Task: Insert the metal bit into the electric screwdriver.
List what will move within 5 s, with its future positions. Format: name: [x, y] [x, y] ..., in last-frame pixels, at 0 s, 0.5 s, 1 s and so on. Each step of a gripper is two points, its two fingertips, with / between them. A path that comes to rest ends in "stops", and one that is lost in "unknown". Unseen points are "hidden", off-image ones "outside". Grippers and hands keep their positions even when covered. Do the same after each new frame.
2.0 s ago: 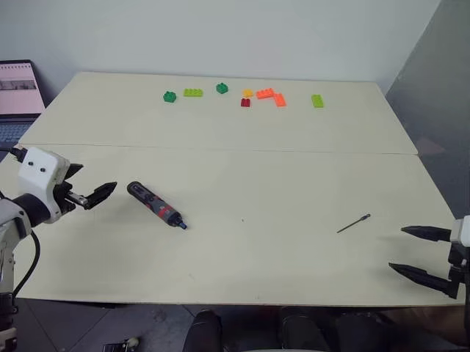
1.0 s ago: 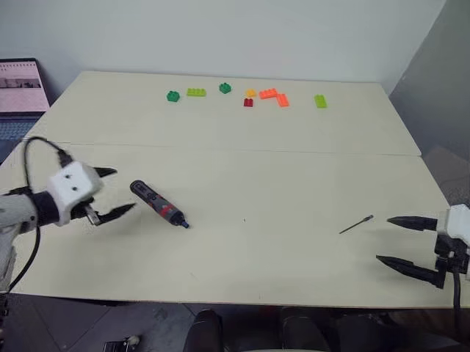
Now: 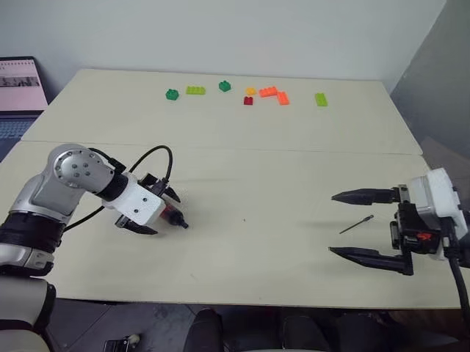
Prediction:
black and red electric screwdriver: [156, 205] [156, 205] [156, 205] [156, 205] [156, 205] [156, 207] [190, 190] [231, 162] [236, 163] [226, 166] [225, 168]
left gripper: [181, 202]/[158, 232] [186, 204]/[163, 233] [190, 204]/[165, 230] [184, 208]/[156, 232] [184, 210]/[159, 235] [176, 216]/[167, 227] [208, 176]/[209, 188] [239, 140]/[250, 150] [242, 142]/[252, 150] [225, 145]/[238, 153] [224, 148]/[236, 157]
right gripper: [331, 198]/[328, 248] [332, 200]/[330, 250] [336, 205]/[332, 255] [333, 210]/[329, 261] [333, 210]/[329, 263] [332, 211]/[328, 263] [334, 206]/[329, 256] [323, 187]/[315, 234] [320, 183]/[311, 230] [319, 181]/[311, 227] [321, 180]/[312, 226]

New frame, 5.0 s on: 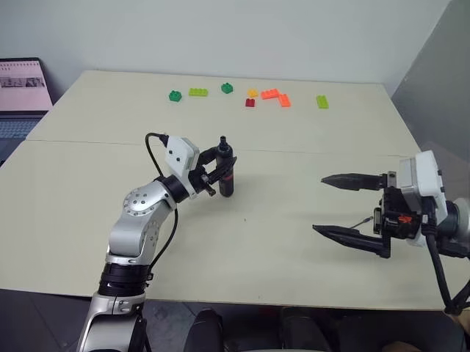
black and red electric screwdriver: [225, 168] [224, 169] [247, 163] [267, 168] [268, 176] [266, 177] [262, 178] [257, 173] [242, 161] [239, 158] [239, 157]
thin metal bit: [355, 223] [355, 223] [355, 223] [355, 223] [355, 223] [355, 223] [356, 224] [346, 209] [310, 112] [279, 88] [245, 88]
left gripper: [224, 148]/[236, 157] [223, 149]/[236, 159] [247, 142]/[260, 153] [268, 148]/[282, 159] [270, 156]/[283, 168] [268, 156]/[281, 168] [265, 157]/[277, 169] [259, 153]/[270, 164] [241, 140]/[254, 148] [237, 137]/[251, 144] [236, 136]/[250, 143]
right gripper: [321, 180]/[312, 226] [322, 180]/[313, 225] [329, 184]/[319, 227] [351, 192]/[347, 229] [355, 202]/[368, 235] [353, 208]/[369, 237] [359, 218]/[363, 224] [350, 205]/[350, 208] [309, 123]/[307, 126] [276, 102]/[275, 105] [245, 101]/[243, 105]

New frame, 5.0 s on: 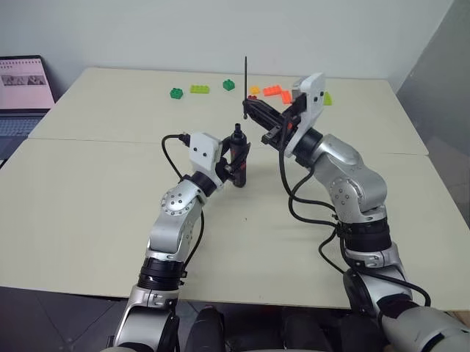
thin metal bit: [245, 88] [236, 91] [236, 98] stops
right gripper: [245, 101]/[243, 105] [235, 104]/[234, 108] [236, 110]/[234, 113] stops

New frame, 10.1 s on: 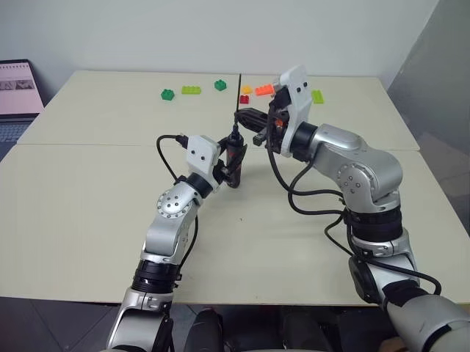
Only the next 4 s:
black and red electric screwdriver: [234, 158] [234, 158] [234, 158] [233, 158] [231, 153] [227, 150] [234, 168] [233, 164] [236, 163]
thin metal bit: [238, 101] [232, 100] [236, 107] [235, 106] [241, 108] [274, 135] [281, 177] stops
left gripper: [233, 137]/[248, 144] [232, 137]/[247, 144] [232, 138]/[247, 145] [232, 137]/[246, 145] [232, 135]/[245, 143] [240, 143]/[244, 155] [247, 161]/[247, 177] [225, 133]/[231, 163] [140, 157]/[159, 183]
right gripper: [236, 111]/[234, 115] [234, 111]/[231, 115] [235, 117]/[231, 122] [242, 114]/[232, 127] [275, 113]/[258, 142] [320, 144]/[309, 183] [342, 164]/[332, 203] [359, 154]/[345, 193] [379, 160]/[364, 196]

